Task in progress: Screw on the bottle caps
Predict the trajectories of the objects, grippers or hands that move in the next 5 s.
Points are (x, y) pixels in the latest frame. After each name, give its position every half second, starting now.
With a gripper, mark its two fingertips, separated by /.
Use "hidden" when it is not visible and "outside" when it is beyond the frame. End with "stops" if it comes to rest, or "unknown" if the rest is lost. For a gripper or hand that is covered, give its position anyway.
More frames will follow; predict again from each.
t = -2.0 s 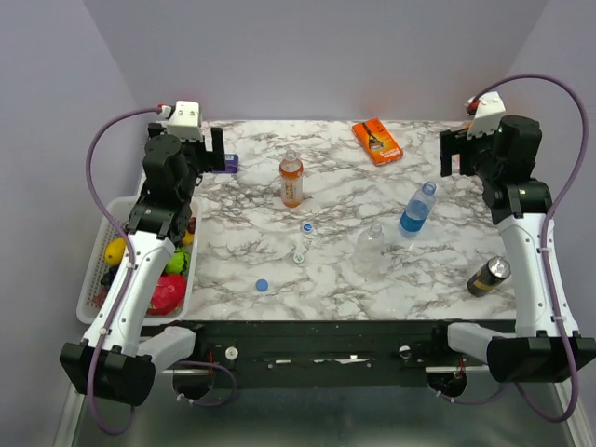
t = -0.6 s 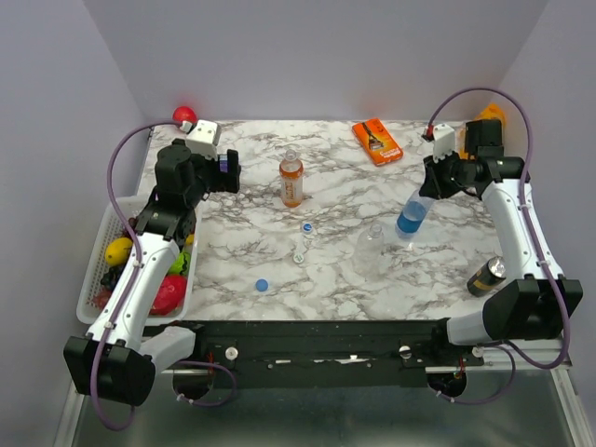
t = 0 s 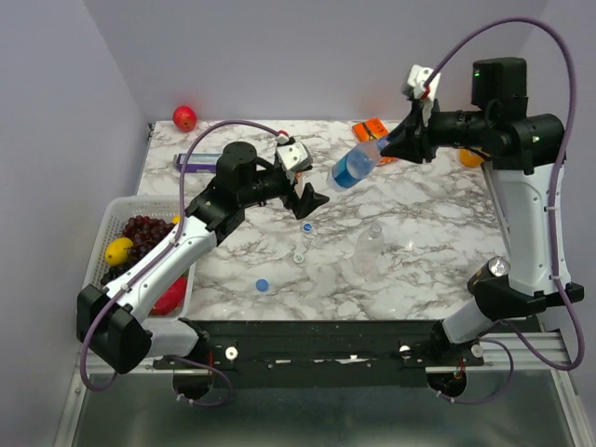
blue-label water bottle: (357, 164) (343, 178) (339, 182) (334, 187) (278, 152) (183, 114) (169, 129) (175, 133) (177, 136) stops
robot's left gripper: (312, 167)/(328, 196) (334, 179)/(342, 211) (342, 185)/(347, 212) (333, 195)/(338, 218) (270, 159)/(288, 174) (181, 129)/(207, 131) (175, 139)/(201, 141) (181, 147)/(206, 149) (183, 150)/(207, 152) stops
robot's right gripper: (383, 147)/(386, 139) (364, 164)/(366, 155) (360, 167)/(360, 159) (355, 178)/(355, 165) (353, 182)/(361, 148) (281, 233)/(277, 209) (270, 281)/(262, 262) (263, 290)/(255, 273) (262, 291)/(253, 276) stops

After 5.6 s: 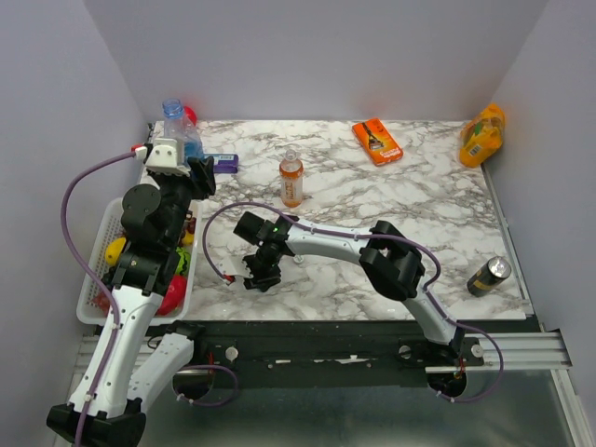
blue-label water bottle: (183, 139) (218, 153) (250, 184) (272, 227) (286, 256) stops
plain blue bottle cap: hidden hidden (326, 209) (318, 228) (310, 242) (308, 243) stops
robot's left gripper: (188, 154)/(211, 155) (211, 137)/(232, 142) (271, 213)/(282, 230) (292, 248)/(298, 267) (296, 250)/(301, 270) (295, 249)/(301, 268) (295, 247)/(302, 265) (291, 243)/(299, 261) (288, 244)/(297, 261) (290, 248)/(298, 265) (291, 250)/(299, 267)
robot's right gripper: (262, 290)/(257, 282) (280, 250)/(278, 240) (337, 216)/(336, 202) (318, 241)/(313, 228) (313, 245)/(306, 232) (311, 244)/(304, 232) (310, 243)/(303, 231) (305, 241)/(297, 228) (307, 246)/(299, 234) (311, 251)/(304, 240) (307, 248)/(301, 236)

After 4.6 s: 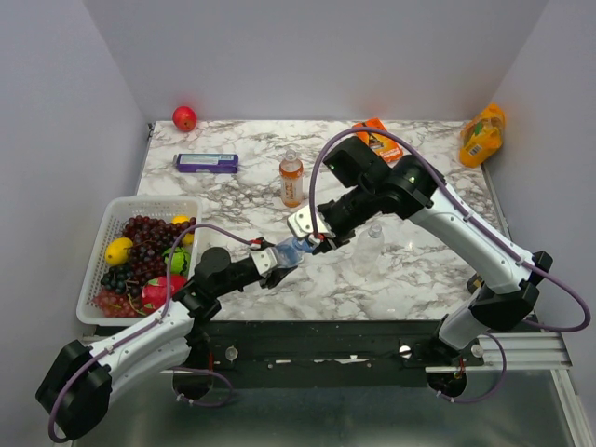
blue-label water bottle: (285, 255) (285, 257) (284, 258) (283, 258) (281, 259) (279, 258) (274, 250) (271, 242) (273, 243) (278, 245) (285, 249)
plain blue bottle cap: (306, 244) (304, 242) (302, 243) (301, 244) (298, 242) (295, 240) (289, 231) (284, 222) (286, 224) hidden (304, 234)
robot's left gripper: (291, 248)/(298, 266) (291, 251)/(299, 268) (290, 251)/(297, 269) (290, 254)/(297, 271) (289, 253)/(297, 270) (286, 253)/(295, 269) (278, 245)/(289, 259) (266, 240)/(278, 251) (267, 238)/(279, 249) (283, 237)/(294, 250) (287, 247)/(293, 263)
robot's right gripper: (312, 252)/(304, 240) (307, 247)/(300, 235) (308, 248)/(301, 236) (306, 249)/(299, 236) (300, 246)/(295, 233) (297, 245)/(292, 233) (293, 239)/(289, 228) (284, 228)/(288, 219) (284, 225)/(288, 216) (289, 223)/(292, 195) (321, 247)/(307, 221)

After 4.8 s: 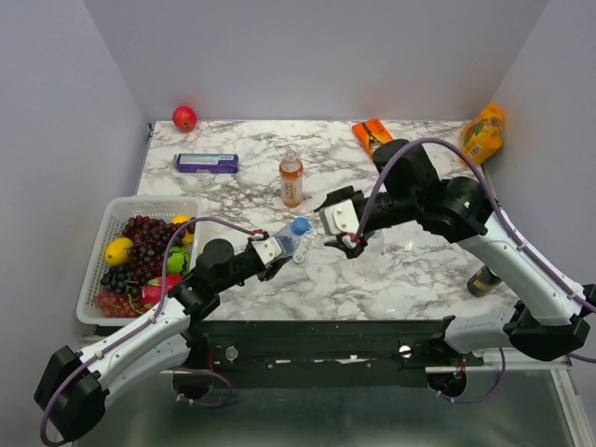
blue-label water bottle: (283, 244) (287, 254) (288, 254) (287, 248) (285, 247) (284, 245) (276, 221) (286, 224) (299, 239) (302, 242) (303, 244)
plain blue bottle cap: (300, 225) (308, 243) (309, 243) (307, 236) (305, 236) (302, 232) (290, 204) (303, 207) (320, 226) (325, 233) (327, 235)
robot's left gripper: (285, 241)/(293, 256) (289, 249)/(294, 266) (288, 249)/(293, 265) (284, 243)/(291, 259) (285, 240)/(291, 256) (282, 238)/(290, 253) (259, 221)/(272, 230) (269, 216)/(281, 228) (293, 238)/(298, 254) (296, 241)/(300, 257) (298, 243)/(302, 259)
robot's right gripper: (324, 241)/(314, 210) (318, 249)/(303, 230) (315, 245)/(300, 229) (314, 245)/(299, 229) (312, 244)/(299, 230) (307, 237)/(299, 226) (285, 200)/(287, 195) (296, 189)/(297, 175) (338, 235)/(327, 211) (332, 241)/(322, 226) (332, 242)/(323, 229)

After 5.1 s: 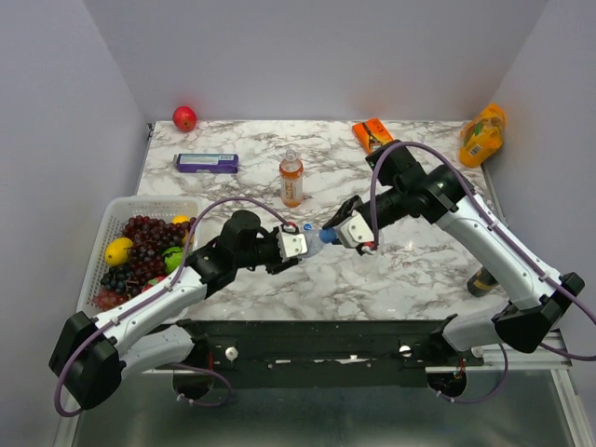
blue-label water bottle: (304, 244) (301, 234) (292, 206) (288, 202) (299, 210) (301, 203) (303, 192) (373, 148) (387, 176) (381, 176) (379, 177)
plain blue bottle cap: (328, 236) (324, 225) (315, 201) (309, 195) (313, 191) (315, 179) (317, 160) (385, 110) hidden hidden hidden
robot's left gripper: (298, 243)/(302, 259) (292, 229)/(299, 244) (264, 198)/(273, 210) (267, 201)/(278, 213) (292, 215)/(303, 227) (295, 217)/(305, 229) (290, 207)/(312, 232) (272, 202)/(295, 226) (275, 205)/(298, 229) stops
robot's right gripper: (332, 242)/(323, 229) (316, 217)/(315, 215) (298, 196)/(298, 196) (320, 185)/(323, 172) (315, 197)/(314, 171) (305, 193)/(304, 178) (308, 169)/(308, 160) (377, 120)/(383, 112) (384, 158)/(390, 153) (384, 148)/(390, 142) (382, 152)/(387, 147)

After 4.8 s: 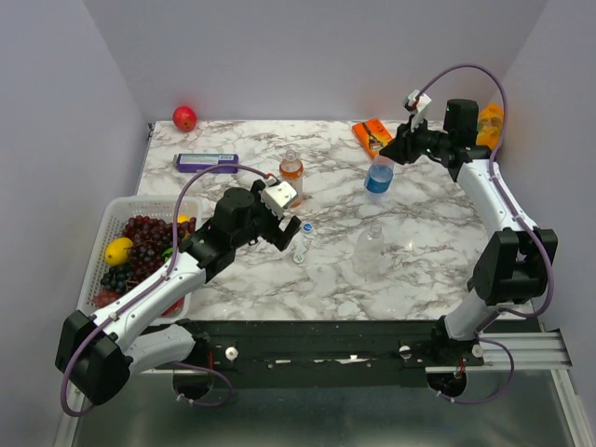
clear unlabelled bottle: (369, 249) (369, 249) (369, 249) (369, 249) (369, 249) (368, 248) (358, 239) (333, 215) (324, 213) (320, 210) (264, 175)
robot's left gripper: (278, 204)/(300, 227) (278, 203)/(300, 227) (278, 203)/(300, 227) (279, 203)/(300, 226) (279, 207)/(300, 231) (279, 207)/(300, 231) (297, 216)/(312, 244) (323, 212)/(335, 241) (328, 215)/(337, 238) (322, 218)/(331, 237) (260, 190)/(278, 203)
robot's right gripper: (382, 150)/(388, 145) (381, 155)/(386, 150) (378, 160)/(388, 151) (379, 148)/(392, 134) (365, 231)/(368, 208) (367, 243)/(369, 226) (352, 217)/(354, 207) (333, 191)/(335, 182) (325, 194)/(326, 186) (326, 195)/(327, 177) (321, 187)/(326, 167)

